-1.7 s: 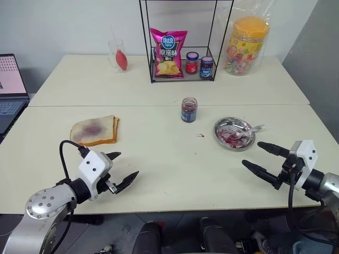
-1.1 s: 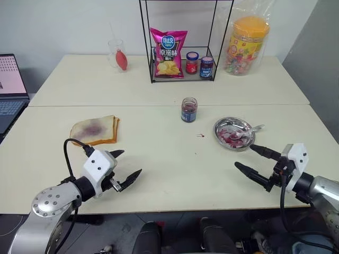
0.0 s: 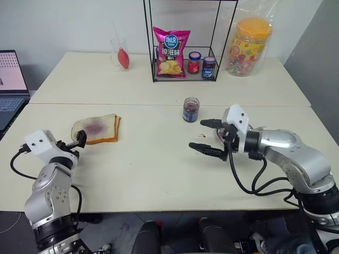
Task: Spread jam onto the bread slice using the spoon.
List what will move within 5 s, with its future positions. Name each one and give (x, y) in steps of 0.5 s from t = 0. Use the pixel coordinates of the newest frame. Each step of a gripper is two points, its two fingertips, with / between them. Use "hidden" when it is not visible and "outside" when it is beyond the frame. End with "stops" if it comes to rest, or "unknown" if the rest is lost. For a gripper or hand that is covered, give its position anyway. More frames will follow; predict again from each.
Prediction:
bread slice: (94, 130) (94, 130) (94, 129) (108, 125) (148, 139) (178, 165) (180, 158) stops
left gripper: (60, 141)/(83, 130) (67, 135)/(82, 131) (74, 129)/(80, 133) (93, 118)/(95, 124) (140, 124)/(140, 129) (175, 147)/(173, 150) (179, 140)/(177, 142) (166, 124)/(169, 132) (166, 121)/(169, 140) (182, 133)/(184, 164) (190, 137)/(192, 168)
right gripper: (189, 144)/(200, 122) (189, 146)/(201, 124) (190, 147)/(201, 125) (195, 146)/(206, 124) (212, 154)/(220, 131) (224, 172)/(230, 146) (220, 177)/(227, 151) (219, 172)/(229, 147) (236, 150)/(252, 134) (260, 120)/(274, 120) (254, 120)/(256, 118)

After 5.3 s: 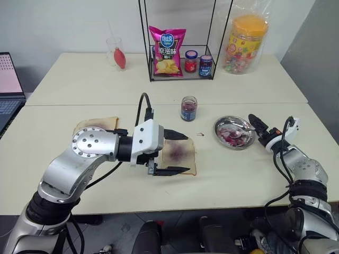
metal spoon: (246, 131) (247, 131) (248, 126) (242, 97) (209, 80) (193, 93) (191, 101) (190, 101) (191, 95) (192, 94) (194, 94)
left gripper: (189, 138)/(191, 169) (186, 139)/(188, 169) (181, 131)/(186, 159) (154, 118)/(167, 139) (147, 116)/(163, 132) (149, 116)/(165, 132) (150, 116)/(166, 131) (149, 115)/(166, 130) stops
right gripper: (249, 117)/(251, 114) (251, 120)/(253, 117) (255, 115)/(258, 112) (249, 80)/(251, 77) (210, 60)/(212, 57) (189, 77)/(190, 74) (184, 85)/(185, 83) (188, 89)/(189, 87) (192, 80)/(194, 77) (195, 80)/(197, 77) (198, 79)/(200, 76)

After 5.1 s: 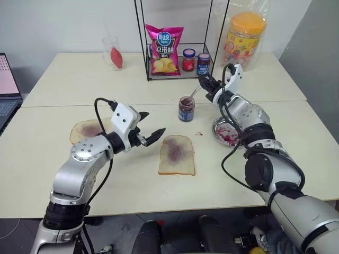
metal spoon: (194, 94) (195, 94) (196, 93) (197, 93) (198, 93) (200, 94) (202, 92) (203, 91) (198, 88) (186, 103) (173, 132)
left gripper: (149, 113)/(166, 128) (150, 111)/(167, 126) (151, 111)/(167, 126) (151, 111)/(168, 127) (152, 111)/(168, 127) (152, 111)/(168, 127) (152, 111)/(168, 127) (152, 111)/(168, 126) (151, 112)/(168, 127) (144, 130)/(159, 148) (136, 155)/(148, 176)
right gripper: (199, 79)/(201, 76) (202, 79)/(204, 77) (203, 78)/(205, 76) (204, 79)/(206, 76) (206, 79)/(208, 76) (208, 80)/(210, 78) (211, 78)/(213, 75) (212, 76)/(215, 74) (208, 73)/(210, 71) (193, 86)/(195, 83) (176, 112)/(177, 110)

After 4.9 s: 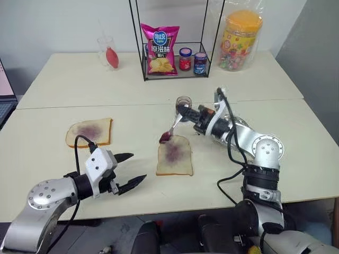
metal spoon: (173, 128) (174, 147) (174, 144) (176, 143) (179, 142) (182, 141) (185, 141) (186, 144) (189, 142) (175, 142) (178, 141)
left gripper: (134, 155)/(147, 175) (144, 159)/(155, 182) (145, 155)/(156, 177) (143, 153)/(155, 174) (143, 151)/(155, 173) (143, 149)/(155, 171) (144, 150)/(156, 172) stops
right gripper: (176, 108)/(178, 105) (173, 130)/(174, 127) (170, 127)/(171, 124) (172, 127)/(174, 124) (178, 126)/(180, 123) (184, 125)/(185, 123) (187, 124)/(188, 122) (188, 126)/(190, 124) (190, 126)/(191, 123) (176, 125)/(178, 122) (180, 123)/(181, 120)

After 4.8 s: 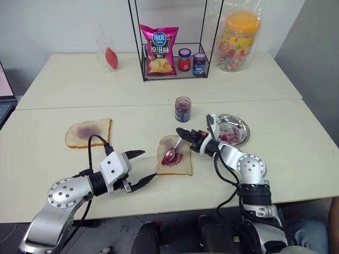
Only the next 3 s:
metal spoon: (175, 148) (182, 130) (204, 113) (246, 118) (243, 124) (242, 128) (240, 128)
left gripper: (146, 151)/(157, 173) (147, 150)/(158, 172) (166, 126)/(173, 153) (204, 130)/(213, 154) (209, 127)/(218, 151) (213, 125)/(223, 148) (166, 107)/(180, 126)
right gripper: (176, 130)/(177, 128) (186, 112)/(187, 109) (211, 94)/(213, 91) (255, 105)/(257, 102) (250, 110)/(252, 108) (246, 113)/(250, 112) (265, 100)/(281, 102)

